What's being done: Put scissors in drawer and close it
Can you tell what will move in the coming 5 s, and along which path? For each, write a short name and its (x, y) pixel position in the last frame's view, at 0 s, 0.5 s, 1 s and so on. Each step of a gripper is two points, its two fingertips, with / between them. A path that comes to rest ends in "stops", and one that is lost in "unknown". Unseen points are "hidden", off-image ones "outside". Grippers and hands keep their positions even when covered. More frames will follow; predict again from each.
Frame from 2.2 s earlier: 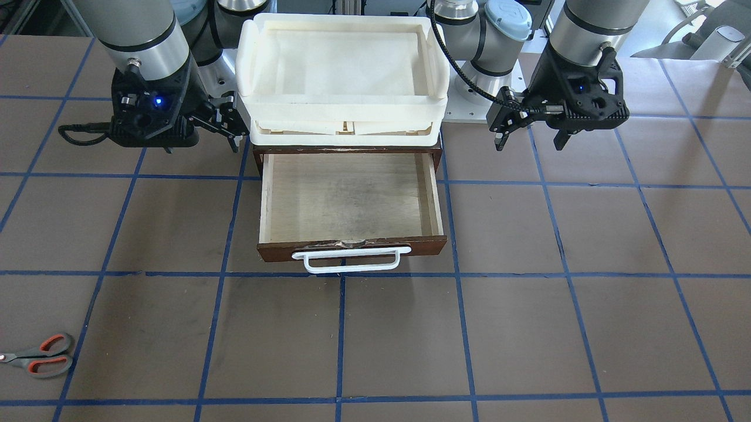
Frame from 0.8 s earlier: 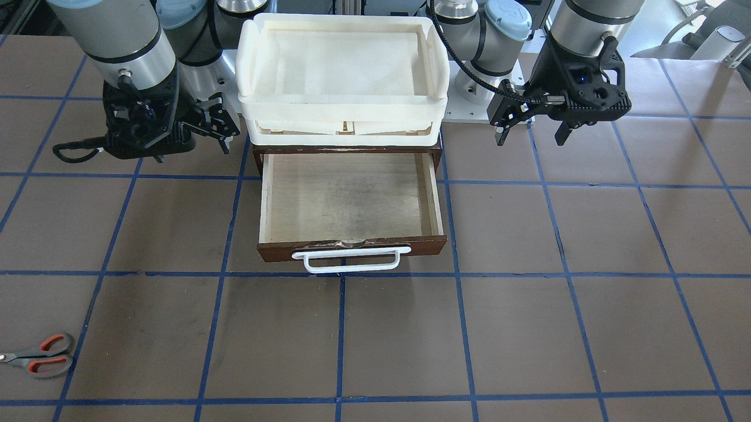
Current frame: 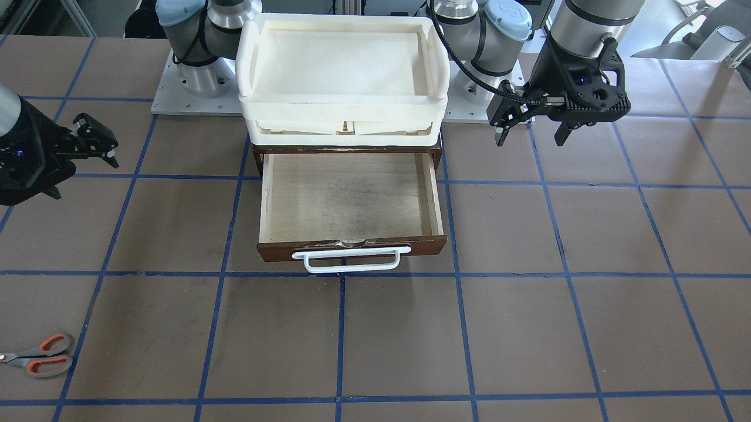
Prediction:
grey and orange scissors: (21, 356) (21, 356) (21, 356) (21, 356) (21, 356) (21, 356) (21, 354) (22, 351) (21, 338) (19, 324) (18, 310)
robot's left gripper: (560, 135)/(504, 137) (560, 135)/(504, 137) (559, 137)/(503, 140) (559, 138)/(504, 140) (560, 137)/(504, 139) (559, 133)/(503, 135) (557, 135)/(502, 137) (556, 137)/(501, 140) (550, 132)/(496, 133) (544, 129)/(489, 129) (544, 130)/(490, 131)
robot's right gripper: (131, 172)/(85, 200) (92, 221)/(56, 258) (66, 272)/(34, 312) (65, 300)/(45, 341) (61, 311)/(44, 352) (66, 313)/(51, 352) (72, 316)/(57, 352) (69, 325)/(60, 348) (68, 329)/(61, 345) (57, 324)/(50, 340) (54, 301)/(47, 318)

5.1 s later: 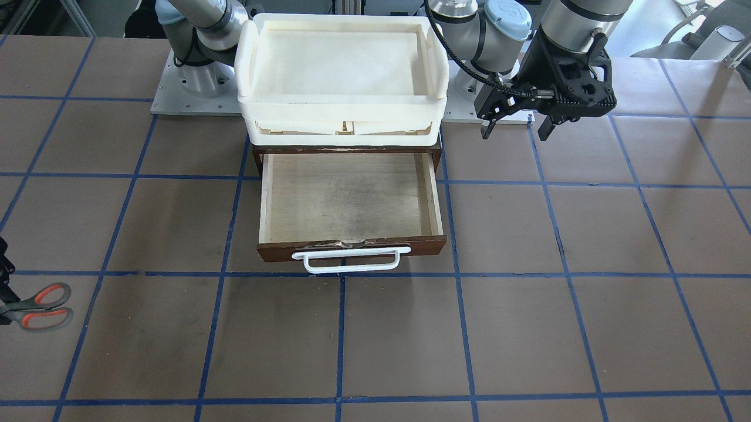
grey and orange scissors: (18, 308) (82, 249) (178, 201) (241, 194) (296, 197) (351, 200) (361, 206) (361, 213) stops
robot's left gripper: (544, 130)/(490, 131) (545, 145)/(492, 146) (547, 146)/(494, 147) (546, 146)/(493, 147) (563, 147)/(509, 149) (565, 146)/(510, 147) (565, 150)/(511, 151) (570, 160)/(514, 162) (575, 177)/(517, 179) (564, 195)/(506, 198) (525, 224)/(469, 228)
robot's right gripper: (57, 295)/(50, 313) (103, 244)/(97, 262) (188, 195)/(184, 213) (273, 171)/(270, 188) (341, 171)/(339, 187) (364, 186)/(363, 201) (366, 192)/(365, 207) (365, 193)/(364, 208) (366, 184)/(364, 216) (345, 179)/(337, 222) (258, 161)/(226, 204)

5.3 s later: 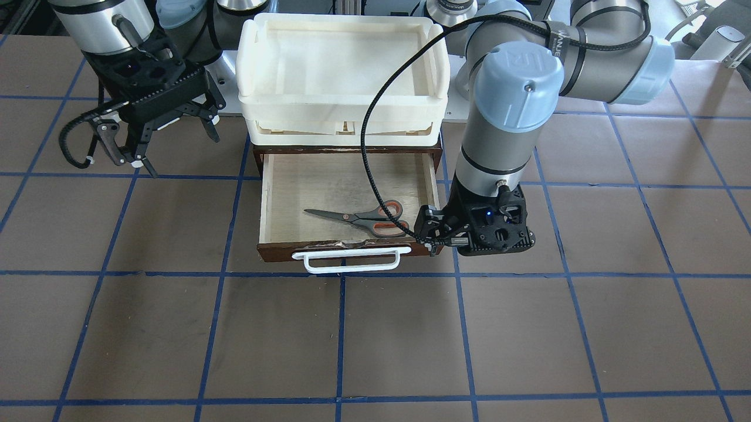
grey and orange scissors: (359, 218) (359, 218) (359, 218) (359, 218) (359, 218) (359, 214) (359, 209) (359, 203) (360, 197) stops
wooden drawer with white handle: (351, 207) (351, 207) (351, 207) (351, 207) (351, 207) (351, 204) (351, 199) (351, 194) stops
robot's left gripper: (491, 239)/(439, 245) (455, 259)/(405, 265) (435, 268)/(387, 272) (432, 266)/(385, 270) (428, 265)/(383, 269) (429, 260)/(384, 264) (431, 250)/(386, 255) (432, 243)/(387, 247) (433, 235)/(388, 240) (435, 228)/(390, 233) (436, 239)/(390, 244)
robot's right gripper: (224, 147)/(173, 181) (218, 143)/(158, 159) (222, 134)/(163, 141) (222, 128)/(164, 131) (218, 136)/(160, 138) stops

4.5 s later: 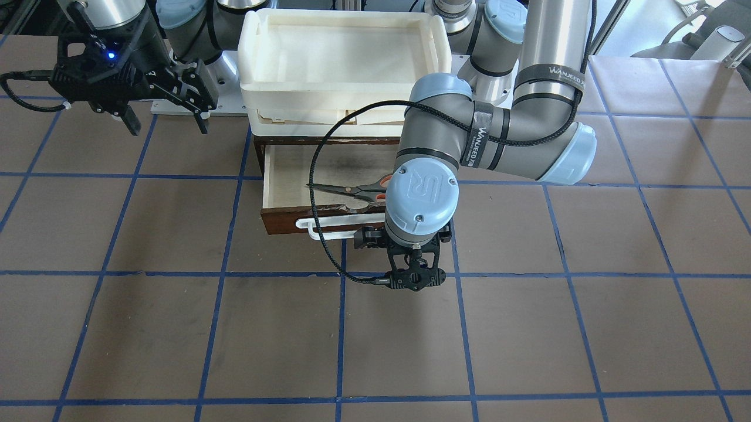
wooden drawer with white handle: (351, 183) (351, 189) (351, 191) (351, 191) (351, 191) (351, 188) (351, 185) (351, 179) (350, 172) (349, 167) (349, 162)
robot's left gripper: (435, 228)/(390, 233) (436, 239)/(390, 244) (431, 246)/(385, 252) (426, 240)/(381, 250) (426, 233)/(382, 244) (426, 225)/(383, 238) (426, 220)/(383, 234) (427, 212)/(384, 225) (427, 201)/(385, 214) (420, 190)/(378, 202) (421, 181)/(379, 193)

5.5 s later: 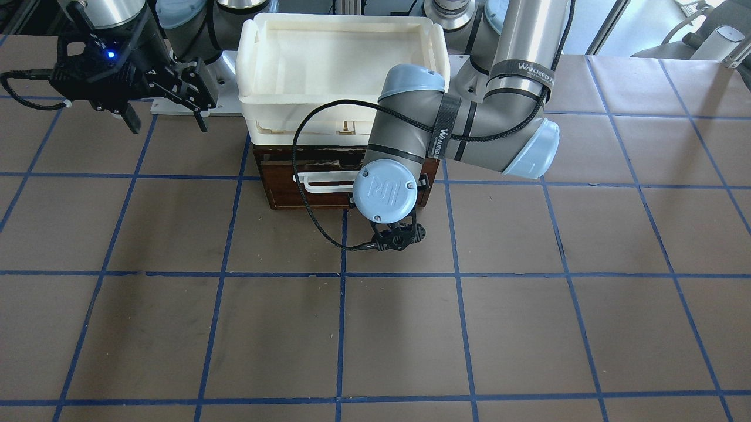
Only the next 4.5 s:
robot's left gripper: (420, 172)/(379, 184) (420, 169)/(380, 181) (420, 169)/(380, 180) (420, 167)/(379, 179) (421, 164)/(380, 175) (422, 178)/(380, 189) (429, 205)/(381, 213) (492, 207)/(433, 209) (578, 184)/(513, 184) (578, 176)/(516, 176)

